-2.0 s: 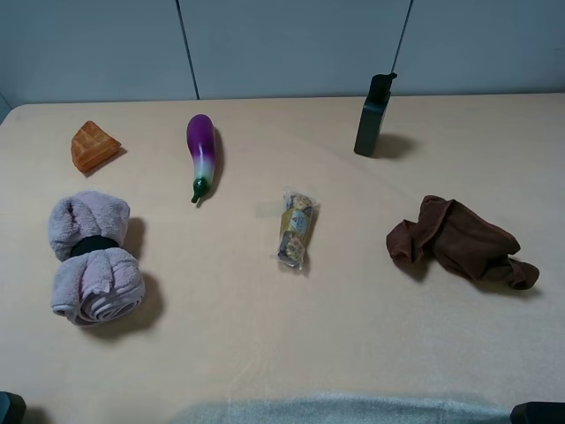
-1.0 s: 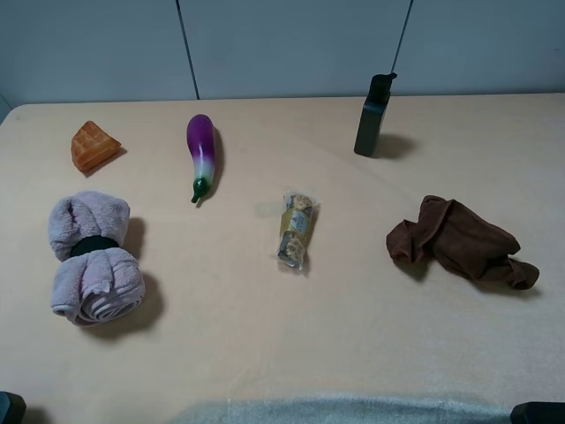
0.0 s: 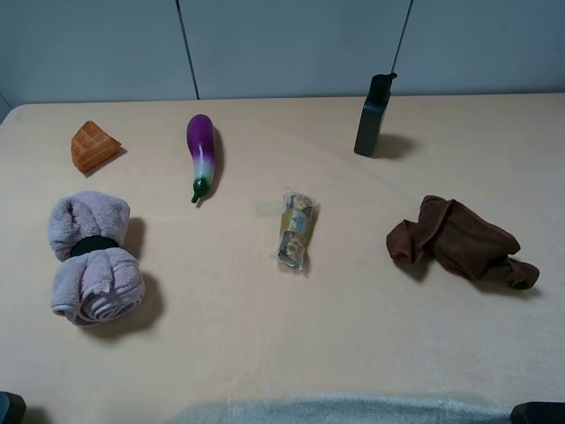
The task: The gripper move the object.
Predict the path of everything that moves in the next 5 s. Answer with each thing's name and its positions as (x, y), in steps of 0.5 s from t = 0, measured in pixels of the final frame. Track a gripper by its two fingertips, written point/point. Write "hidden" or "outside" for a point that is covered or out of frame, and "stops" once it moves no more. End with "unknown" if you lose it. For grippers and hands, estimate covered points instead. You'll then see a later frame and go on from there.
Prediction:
black robot gripper: outside (510, 117)/(563, 119) (467, 120)/(529, 122) (390, 125)/(464, 126) (328, 131)/(410, 130) (277, 147)/(358, 142) (262, 186)/(340, 181) (255, 211)/(326, 203) (254, 224)/(321, 216) (259, 231)/(321, 222) (269, 228)/(314, 221)

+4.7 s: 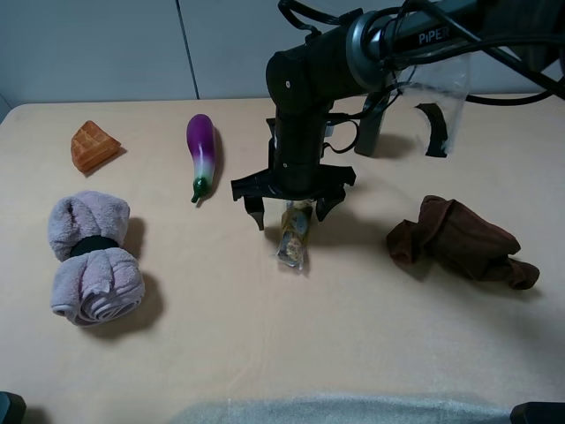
clear-wrapped chocolate pack: (296, 230) (296, 231) (296, 231) (296, 227) (295, 194) (297, 163) (303, 129) (333, 93) (377, 80) (422, 78) (464, 78)
black robot gripper: (261, 230)/(320, 221) (275, 227)/(309, 221) (286, 224)/(301, 221) (286, 221)/(301, 216) (284, 189)/(300, 184) (284, 159)/(300, 152) (290, 125)/(309, 117) (320, 88)/(341, 80) (364, 75)/(387, 67) (411, 73)/(434, 66) (453, 73)/(476, 67)

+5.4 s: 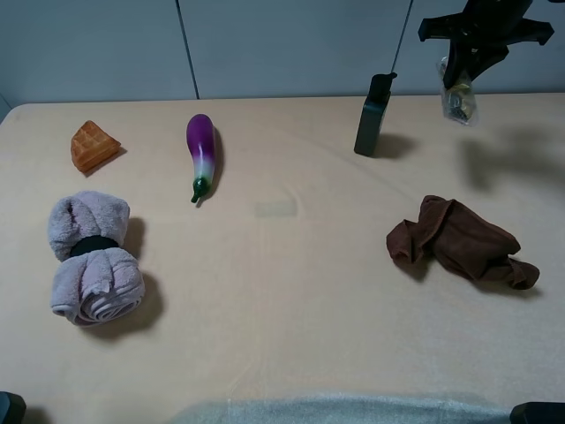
clear-wrapped chocolate pack: (456, 92) (438, 103) (426, 123) (429, 131) (432, 139) (432, 142) stops
black robot gripper: (447, 87)/(469, 82) (429, 98)/(449, 93) (418, 117)/(436, 113) (420, 127)/(438, 122) (423, 134)/(441, 130) (420, 136)/(445, 133) (408, 133)/(459, 133) (408, 131)/(462, 131) (413, 124)/(468, 124) (423, 111)/(482, 111) (427, 82)/(489, 85)

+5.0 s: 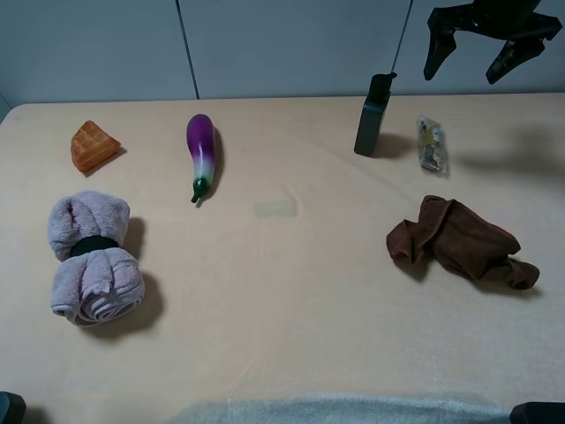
black robot gripper: (427, 79)/(490, 83) (430, 55)/(495, 59) (477, 62)/(524, 67) (523, 68)/(554, 75) outside outside outside outside outside outside outside

